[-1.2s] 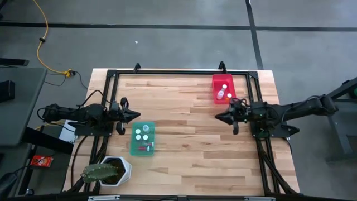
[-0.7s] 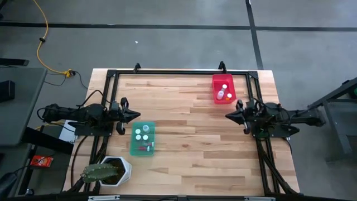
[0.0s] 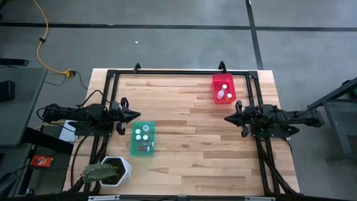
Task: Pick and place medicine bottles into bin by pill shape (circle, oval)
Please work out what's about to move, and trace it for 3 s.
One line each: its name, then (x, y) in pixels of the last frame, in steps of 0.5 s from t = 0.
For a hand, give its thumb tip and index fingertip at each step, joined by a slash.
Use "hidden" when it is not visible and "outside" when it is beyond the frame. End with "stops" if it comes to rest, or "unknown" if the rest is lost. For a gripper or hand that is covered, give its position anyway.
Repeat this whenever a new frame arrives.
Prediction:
human hand: outside outside outside outside (21, 197)/(30, 184) (16, 198)/(26, 185) (11, 199)/(21, 187)

